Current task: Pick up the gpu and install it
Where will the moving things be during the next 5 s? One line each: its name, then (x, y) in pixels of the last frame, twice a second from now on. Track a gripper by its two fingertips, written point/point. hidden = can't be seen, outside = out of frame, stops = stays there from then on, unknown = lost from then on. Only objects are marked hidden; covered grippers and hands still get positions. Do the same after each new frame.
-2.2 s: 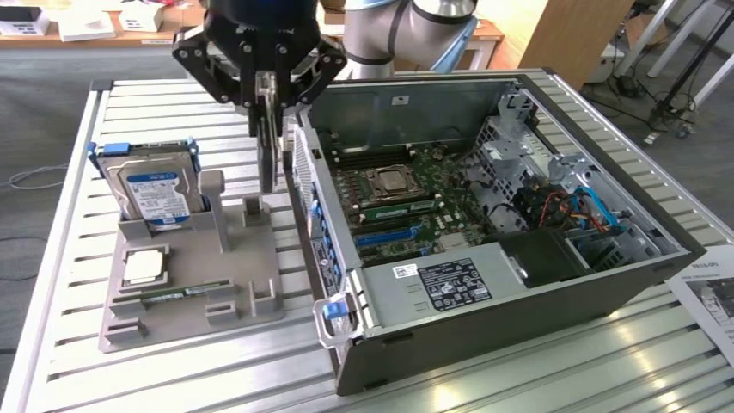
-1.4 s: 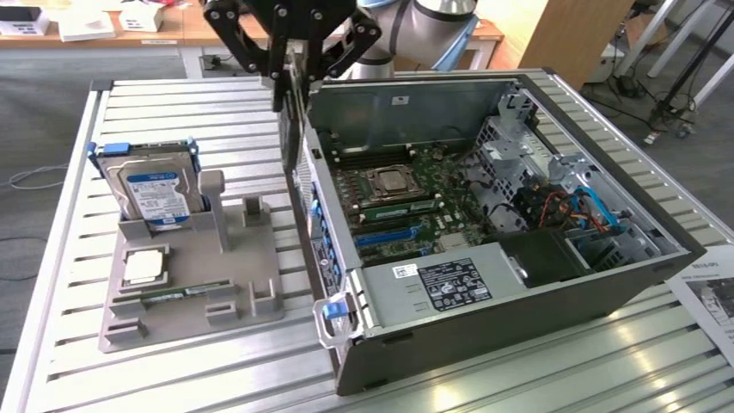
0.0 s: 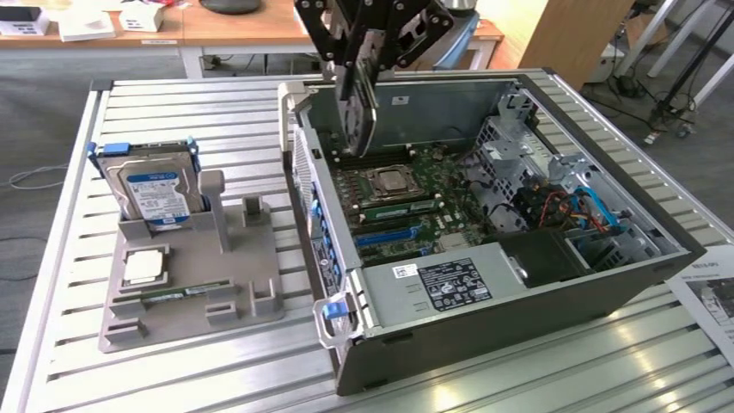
graphics card: (358, 103) (379, 102) (400, 100) (420, 99) (439, 97) (456, 96) (469, 95) (479, 93) stops
gripper: (361, 94)/(343, 93) (382, 93)/(365, 92) (403, 92)/(387, 91) (423, 91)/(407, 90) (441, 90)/(426, 89) (459, 89)/(444, 88) (471, 88)/(457, 87) (484, 89)/(470, 89) stops

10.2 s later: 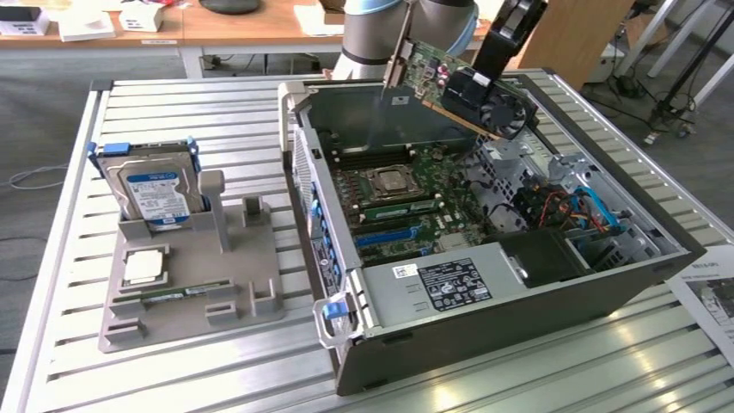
gripper: (476, 91)/(471, 97) (476, 90)/(472, 97) (476, 90)/(473, 98) (477, 90)/(475, 98) (478, 90)/(477, 99) (479, 90)/(479, 99) (479, 90)/(481, 99) stops

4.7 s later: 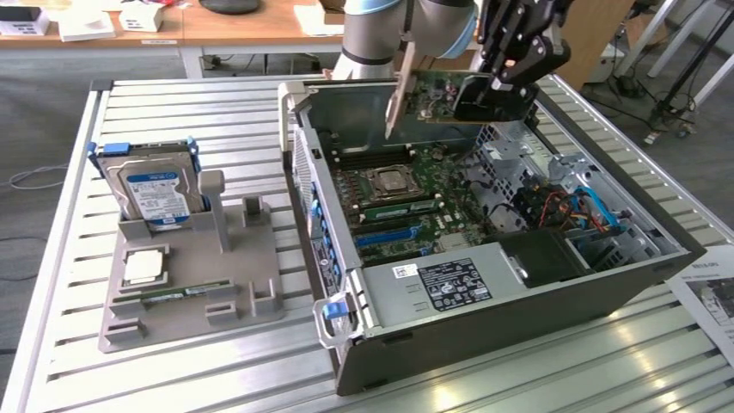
graphics card: (466, 95) (466, 97) (466, 98) (465, 99) (461, 104) (456, 112) (453, 117) (451, 121) (448, 127) (445, 134) (442, 140)
gripper: (479, 91)/(485, 101) (479, 91)/(486, 101) (479, 91)/(486, 101) (478, 92)/(485, 102) (475, 97)/(482, 108) (470, 103)/(476, 113) (467, 107)/(474, 117) (466, 112)/(473, 122) (463, 118)/(471, 128) (460, 125)/(467, 135) (456, 131)/(463, 141)

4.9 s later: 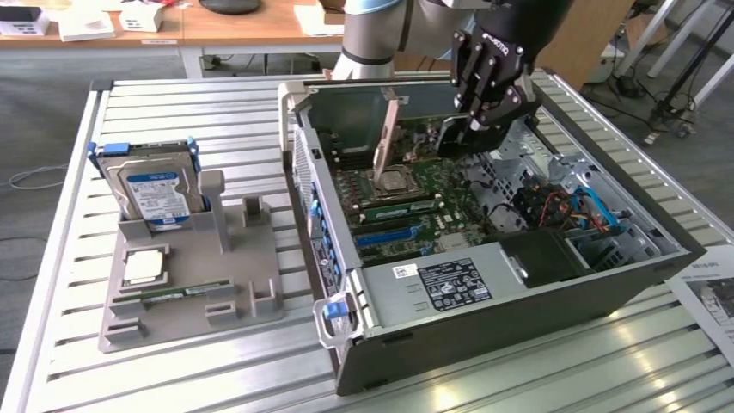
graphics card: (443, 139) (437, 145) (433, 150) (429, 155) (426, 160) (424, 165) (421, 170) (417, 177) (416, 181) (414, 184) (412, 186)
gripper: (457, 130)/(464, 140) (452, 136)/(459, 146) (448, 141)/(455, 151) (445, 146)/(451, 156) (442, 152)/(449, 162) (440, 158)/(446, 167) (436, 163)/(442, 173) (434, 169)/(439, 178) (432, 174)/(438, 184) (430, 179)/(436, 189) (429, 180)/(435, 190)

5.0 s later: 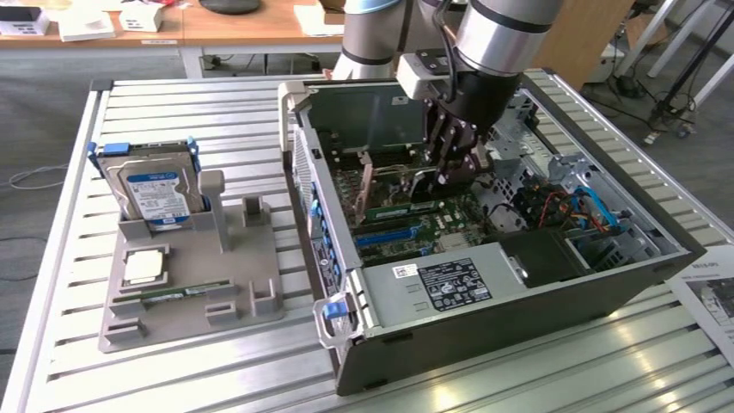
graphics card: (412, 186) (410, 188) (407, 191) (405, 193) (403, 197) (401, 201) (400, 203) (400, 205) (398, 209) (397, 212) (396, 215)
gripper: (429, 180)/(435, 190) (428, 180)/(434, 190) (421, 183)/(427, 193) (420, 187)/(425, 197) (418, 192)/(424, 202) (417, 196)/(422, 206) (416, 198)/(421, 208) (415, 198)/(420, 208) (414, 202)/(419, 212) (412, 207)/(417, 216) (411, 209)/(416, 219)

